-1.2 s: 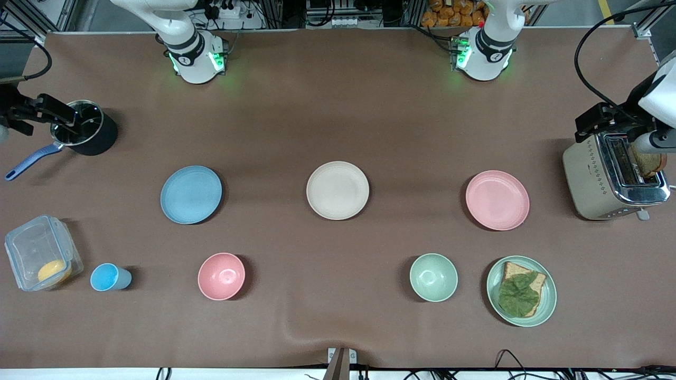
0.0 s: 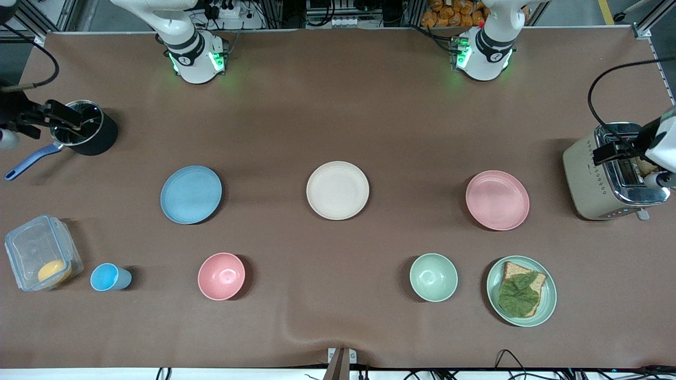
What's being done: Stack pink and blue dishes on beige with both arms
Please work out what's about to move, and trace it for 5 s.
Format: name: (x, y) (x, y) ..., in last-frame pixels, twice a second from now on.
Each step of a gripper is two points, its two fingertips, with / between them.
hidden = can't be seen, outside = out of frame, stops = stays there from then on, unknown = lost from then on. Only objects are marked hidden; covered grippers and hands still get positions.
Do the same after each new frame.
blue plate: (191, 194) (191, 194) (191, 194) (191, 194) (192, 195) (194, 198) (198, 202) (205, 196) (217, 190) (236, 184) (250, 183)
pink plate: (497, 199) (497, 199) (497, 199) (497, 199) (497, 202) (485, 208) (456, 214) (402, 203) (359, 194) (339, 191) (338, 191)
robot's left gripper: (596, 163)/(637, 158) (556, 182)/(583, 174) (526, 201)/(549, 193) (513, 205)/(534, 197) (515, 203)/(527, 199) (521, 205)/(523, 205) (486, 206)/(488, 206) (428, 191)/(430, 191) (383, 180)/(384, 180) (363, 180)/(364, 179) (360, 178)/(361, 177)
robot's right gripper: (44, 137)/(85, 134) (87, 168)/(121, 166) (127, 193)/(156, 193) (149, 198)/(175, 199) (159, 202)/(178, 203) (167, 203)/(172, 203) (167, 200)/(169, 200) (178, 192)/(179, 192) (182, 186)/(184, 186) (213, 178)/(214, 178) (230, 174)/(232, 174)

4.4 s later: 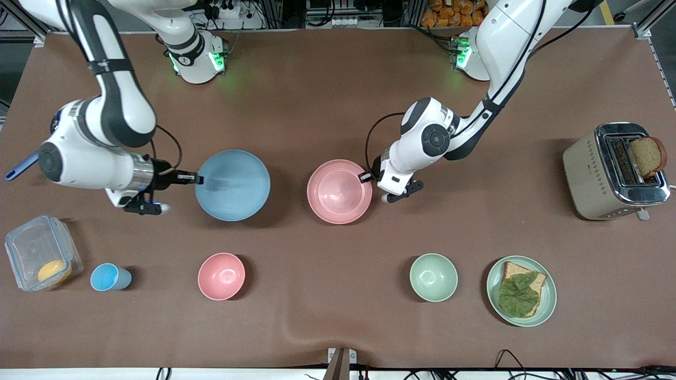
blue plate: (232, 185) (246, 184) (260, 183) (262, 183) (294, 192) (319, 188) (327, 190) (335, 192) stops
robot's left gripper: (364, 179)/(365, 179) (360, 177)/(361, 177) (360, 179)/(362, 178) (353, 184)/(368, 176) (400, 197)/(425, 184) (516, 184)/(550, 170) (586, 154)/(629, 141) (617, 135)/(663, 128) (593, 133)/(636, 127) (590, 133)/(633, 127) (593, 126)/(637, 121)
robot's right gripper: (201, 180)/(202, 180) (231, 174)/(232, 174) (230, 174)/(232, 175) (230, 174)/(232, 175) (264, 179)/(265, 180) (292, 175)/(293, 175) (305, 170)/(308, 171) (256, 175)/(277, 184) (163, 177)/(191, 182) (94, 146)/(129, 144) (66, 125)/(106, 120)

